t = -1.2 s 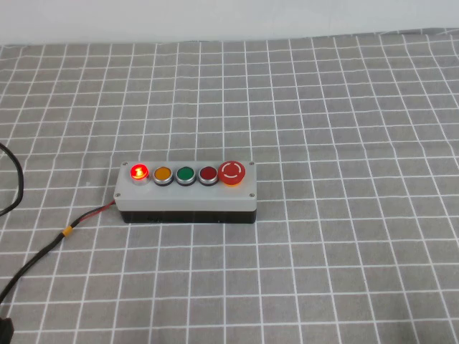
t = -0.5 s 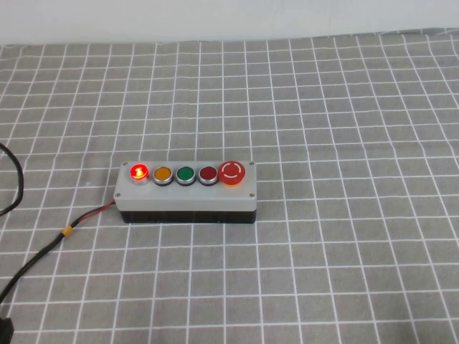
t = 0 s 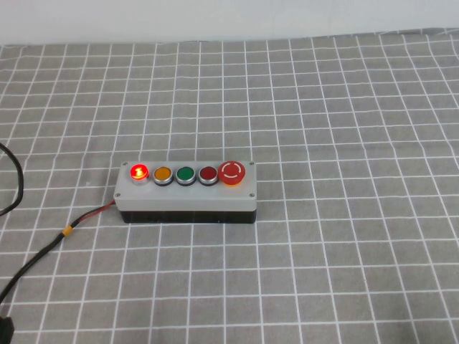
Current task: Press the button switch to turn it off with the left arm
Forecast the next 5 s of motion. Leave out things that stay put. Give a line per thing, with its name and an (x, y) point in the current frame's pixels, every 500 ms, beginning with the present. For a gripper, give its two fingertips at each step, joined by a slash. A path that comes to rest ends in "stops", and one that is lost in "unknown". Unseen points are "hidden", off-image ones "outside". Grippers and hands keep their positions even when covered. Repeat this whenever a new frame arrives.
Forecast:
robot's left gripper: (4, 329)/(4, 329) outside (3, 296)/(3, 296) (48, 264)/(48, 264) (106, 193)/(106, 193) (140, 150)/(140, 150) (138, 162)/(138, 162) (138, 165)/(138, 165) (139, 170)/(139, 170) (139, 171)/(139, 171) (128, 161)/(128, 161)

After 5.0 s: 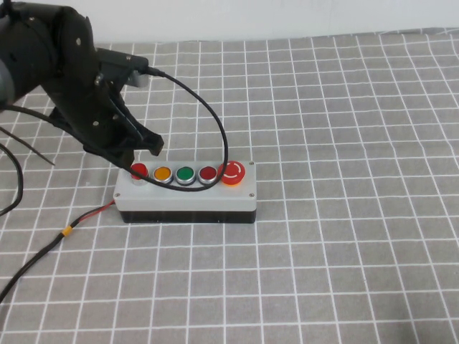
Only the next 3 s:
robot's left gripper: (128, 161)/(128, 161) (98, 123)/(98, 123) (26, 190)/(26, 190) (2, 207)/(2, 207) outside outside (8, 330)/(8, 330)

